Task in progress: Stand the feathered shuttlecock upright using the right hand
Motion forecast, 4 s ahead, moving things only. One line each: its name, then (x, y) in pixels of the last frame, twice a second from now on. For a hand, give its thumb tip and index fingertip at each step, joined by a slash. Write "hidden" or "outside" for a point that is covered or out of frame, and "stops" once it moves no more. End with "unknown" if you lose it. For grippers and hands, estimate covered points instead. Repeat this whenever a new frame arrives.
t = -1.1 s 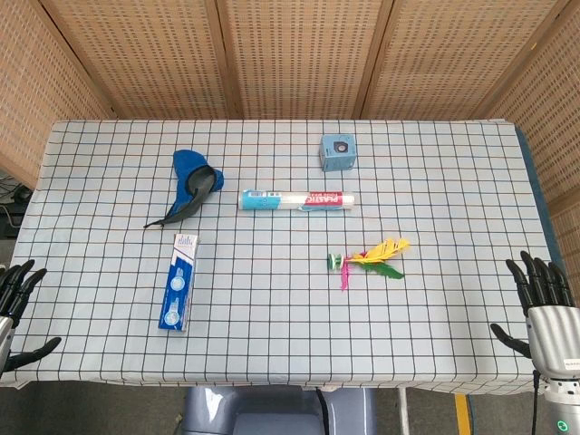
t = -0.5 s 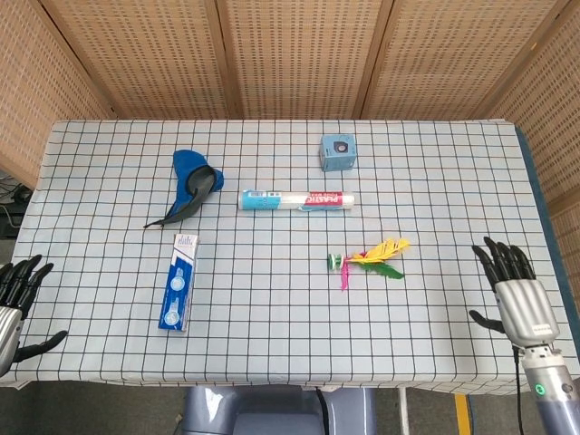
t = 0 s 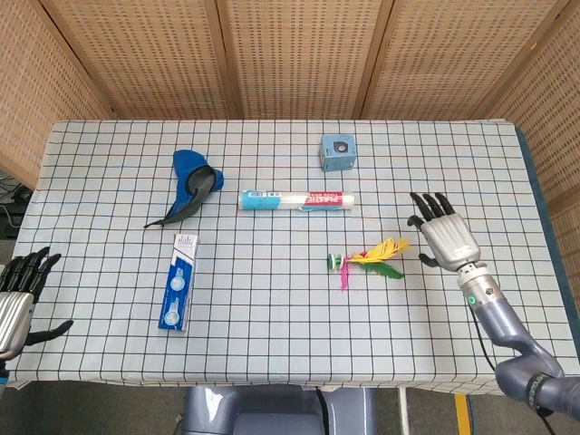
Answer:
colorful feathered shuttlecock: (366, 261) (366, 261) (366, 261) (365, 262) (370, 252) (391, 244) (401, 240) stops
right robot hand: (420, 256)/(409, 224) (392, 255)/(382, 235) (394, 254)/(385, 239) (394, 250)/(389, 241) (396, 242)/(391, 236) (400, 237)/(396, 230) (401, 241)/(390, 223) (427, 262)/(410, 202) (476, 303)/(479, 237)

